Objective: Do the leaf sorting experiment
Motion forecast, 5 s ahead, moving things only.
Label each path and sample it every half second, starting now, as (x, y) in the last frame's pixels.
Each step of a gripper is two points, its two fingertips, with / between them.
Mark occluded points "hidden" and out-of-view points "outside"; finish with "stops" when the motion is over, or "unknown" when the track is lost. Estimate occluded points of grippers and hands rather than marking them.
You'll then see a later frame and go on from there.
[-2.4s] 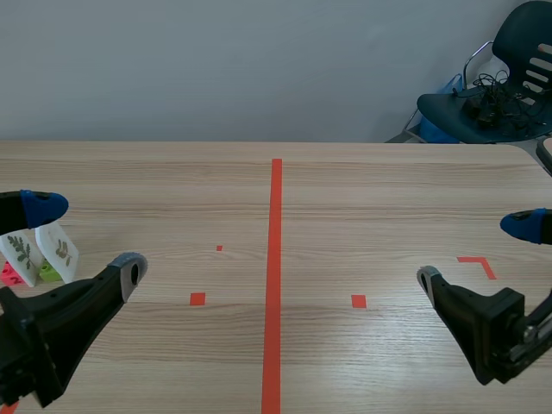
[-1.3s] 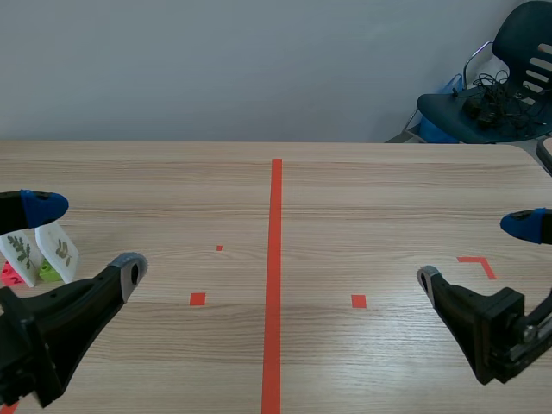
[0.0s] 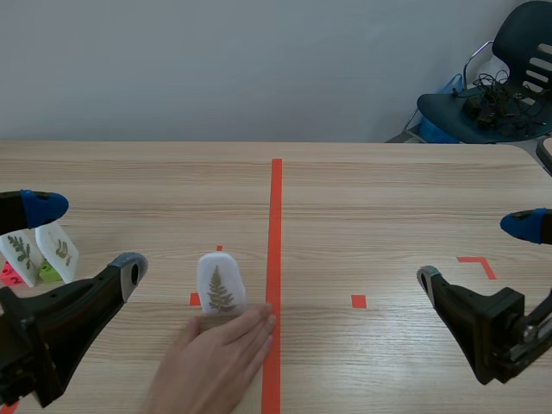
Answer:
white fern leaf card: (221, 285) (221, 285) (221, 285) (221, 285) (221, 285) (221, 285) (221, 285) (221, 285) (221, 287) (210, 293) (141, 292)
robot's left gripper: (77, 215)/(144, 265) (77, 215)/(144, 265) (79, 217)/(146, 268) (81, 222)/(147, 274) (90, 253)/(149, 299) (143, 272)/(191, 322) (185, 278)/(228, 328) (206, 274)/(247, 320) (226, 293)/(240, 311) (234, 301)/(235, 302) (196, 265)/(196, 265)

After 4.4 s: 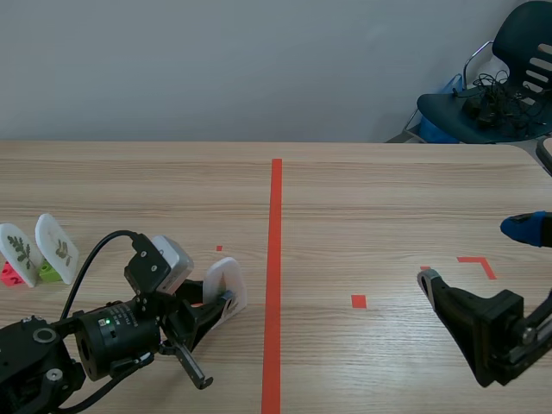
white fern leaf card: (224, 293) (155, 292) (85, 291) (16, 290) (12, 288) (13, 291) stops
robot's left gripper: (232, 300)/(233, 301) (219, 266)/(219, 267) (82, 265)/(83, 266) (23, 285)/(24, 285) (21, 279)/(22, 279) (8, 288)/(43, 283) outside (13, 112)/(68, 157) (153, 243)/(198, 302) (145, 243)/(201, 286) (145, 243)/(201, 286)
robot's right gripper: (424, 269)/(500, 225) (424, 269)/(500, 225) (424, 270)/(500, 225) (424, 270)/(500, 225) (424, 270)/(500, 226) (424, 270)/(500, 226) (424, 270)/(500, 226) (424, 269)/(500, 225) (429, 241)/(510, 194) (442, 237)/(529, 199) (443, 239)/(529, 197)

